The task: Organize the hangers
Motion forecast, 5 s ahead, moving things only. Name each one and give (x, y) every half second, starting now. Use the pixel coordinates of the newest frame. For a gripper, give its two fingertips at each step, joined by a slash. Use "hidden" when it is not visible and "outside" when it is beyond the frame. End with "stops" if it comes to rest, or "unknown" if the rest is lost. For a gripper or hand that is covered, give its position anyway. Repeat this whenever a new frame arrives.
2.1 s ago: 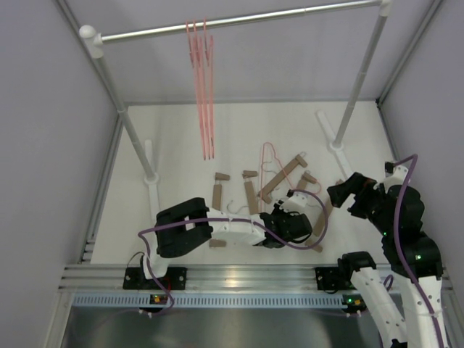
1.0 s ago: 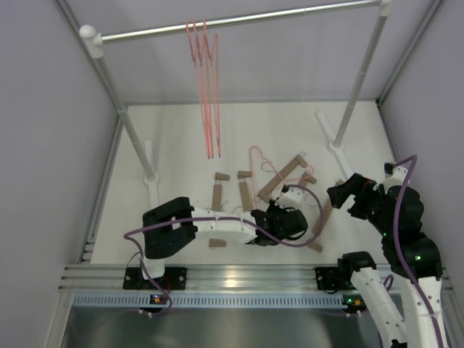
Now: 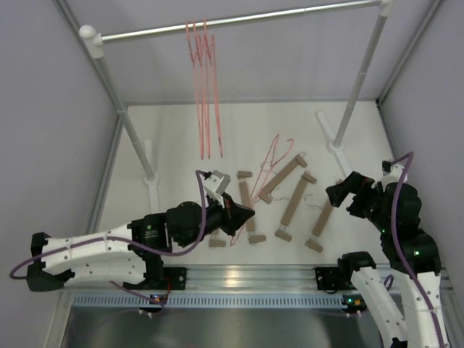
pink wire hanger: (262, 183) (226, 192) (195, 193) (190, 170) (193, 137) (187, 111) (190, 99) (171, 89) (178, 89) (180, 93) (184, 93)
robot's left gripper: (253, 211)/(253, 211) (221, 217)/(221, 217) (196, 211)/(196, 211) (188, 186)/(188, 186) (197, 162)/(197, 162) (194, 147)/(194, 147) (198, 137)/(198, 137) (182, 114)/(182, 114) (187, 115)/(187, 115) (185, 122)/(188, 122) (172, 118)/(179, 117)

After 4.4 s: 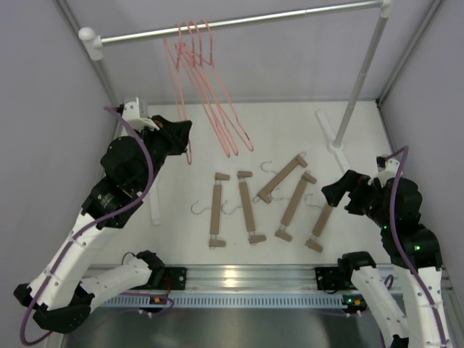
pink wire hanger: (180, 93) (183, 93) (186, 93) (188, 87) (188, 86) (186, 87) (173, 85) (160, 84) (149, 85) (142, 86) (151, 85)
pink wire hanger: (202, 91) (198, 92) (194, 93) (194, 87) (194, 86) (192, 87) (176, 85) (162, 84) (151, 85) (144, 86) (153, 85)
pink wire hanger: (208, 90) (204, 91) (201, 92) (200, 87) (200, 86) (197, 87) (179, 85) (164, 84) (153, 85) (146, 86) (155, 85)
pink wire hanger: (219, 88) (214, 89) (208, 91) (207, 87) (207, 86) (203, 87) (183, 85) (166, 84) (156, 85) (148, 86) (158, 85)
robot's left gripper: (186, 121)/(189, 121) (174, 121)/(180, 120) (205, 86)/(211, 86) (255, 79)/(263, 81) (253, 67)/(262, 68) (228, 60)/(237, 61) (197, 59)/(206, 58) (172, 64)/(182, 63) (157, 65)/(167, 64) (154, 67)/(164, 65) (183, 73)/(191, 74)
robot's right gripper: (324, 188)/(349, 193) (323, 188)/(348, 193) (323, 188)/(348, 192) (324, 178)/(349, 183) (323, 171)/(349, 176) (322, 172)/(348, 176) (321, 172)/(346, 176) (319, 172)/(344, 176) (317, 171)/(341, 174) (315, 169)/(339, 172) (313, 168)/(337, 171)

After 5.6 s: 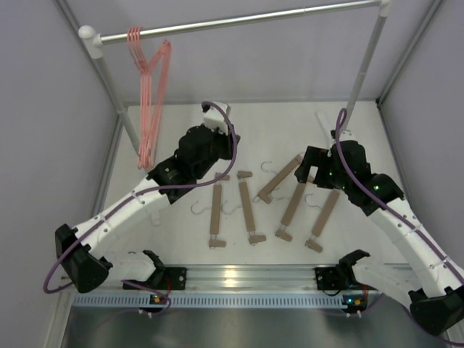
pink wire hanger: (153, 93) (154, 92) (161, 91) (158, 93) (162, 89) (158, 93) (159, 92) (161, 92) (158, 92) stops
pink wire hanger: (155, 93) (156, 92) (163, 91) (160, 92) (165, 89) (160, 92) (161, 91) (163, 91) (160, 92) stops
wooden clip hanger: (325, 215) (325, 215) (325, 215) (325, 215) (324, 214) (319, 206) (304, 173) (274, 121) (254, 80) (249, 62) (250, 56)
robot's left gripper: (232, 135)/(239, 137) (262, 185)/(268, 187) (291, 189)/(295, 190) (299, 188)/(304, 188) (293, 195)/(298, 195) (285, 191)/(289, 191) (271, 190)/(275, 192) (245, 202)/(250, 205) (238, 209)/(243, 212) stops
robot's right gripper: (296, 172)/(323, 176) (307, 200)/(331, 210) (308, 218)/(328, 230) (313, 226)/(327, 236) (314, 225)/(321, 230) (313, 223)/(316, 225) (303, 195)/(307, 198) (269, 143)/(272, 145) (249, 94)/(251, 97) (247, 82)/(248, 86) (247, 80)/(248, 83)

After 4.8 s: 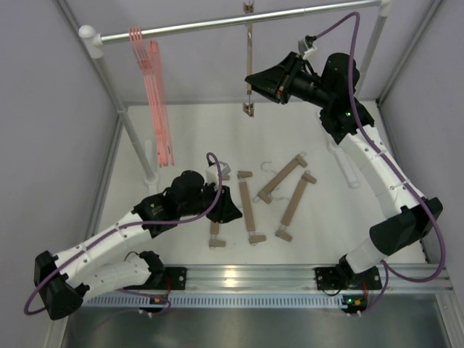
wooden clip hanger: (249, 58) (250, 52) (250, 46) (248, 43) (246, 43) (248, 47) (250, 55) (252, 56) stops
robot's right gripper: (247, 81)/(248, 84) (247, 76)/(248, 79) (247, 62)/(248, 66) (242, 63)/(243, 67) (238, 65)/(239, 69) (240, 64)/(243, 71) (252, 66)/(257, 76) (294, 95)/(301, 105) (297, 193)/(310, 202) (284, 215)/(297, 221) (284, 213)/(294, 217)

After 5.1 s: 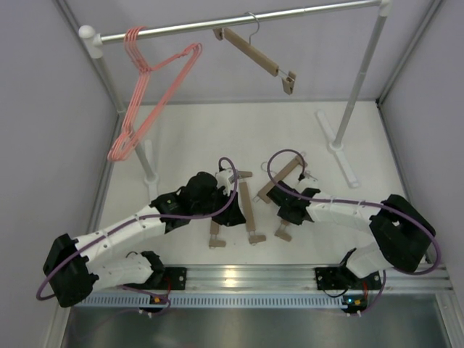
wooden clip hanger: (294, 204) (297, 209) (299, 180) (303, 145) (303, 92) (298, 58) (281, 50) (278, 48) (273, 44) (267, 43) (273, 50)
robot's right gripper: (285, 213)/(292, 216) (292, 218)/(296, 220) (291, 196)/(295, 198) (303, 155)/(306, 157) (303, 97)/(304, 100) (297, 74)/(298, 78) (283, 68)/(284, 71) (281, 63)/(282, 66) (272, 60)/(273, 63) (267, 58)/(268, 62) (269, 56)/(271, 63)

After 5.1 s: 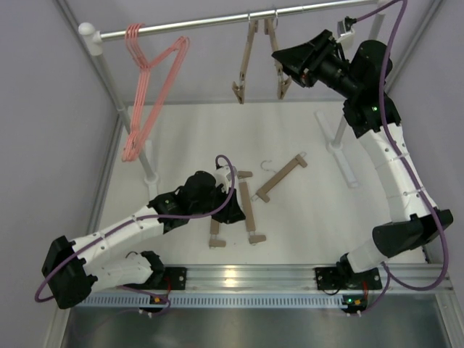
wooden clip hanger: (280, 176) (280, 176) (280, 176) (280, 176) (280, 176) (280, 176) (280, 176) (282, 178) (288, 183) stops
robot's left gripper: (240, 215)/(245, 217) (239, 216)/(244, 218) (243, 215)/(249, 218) (250, 199)/(256, 200) (236, 185)/(242, 187) (226, 186)/(233, 188) (225, 189)/(231, 190) stops
robot's right gripper: (272, 55)/(275, 63) (281, 68)/(287, 77) (320, 123)/(331, 133) (301, 174)/(313, 184) (268, 182)/(282, 190) (261, 175)/(273, 183) (260, 173)/(271, 180) (263, 175)/(274, 182) (273, 183)/(284, 191) (280, 184)/(292, 192) (276, 189)/(289, 196)

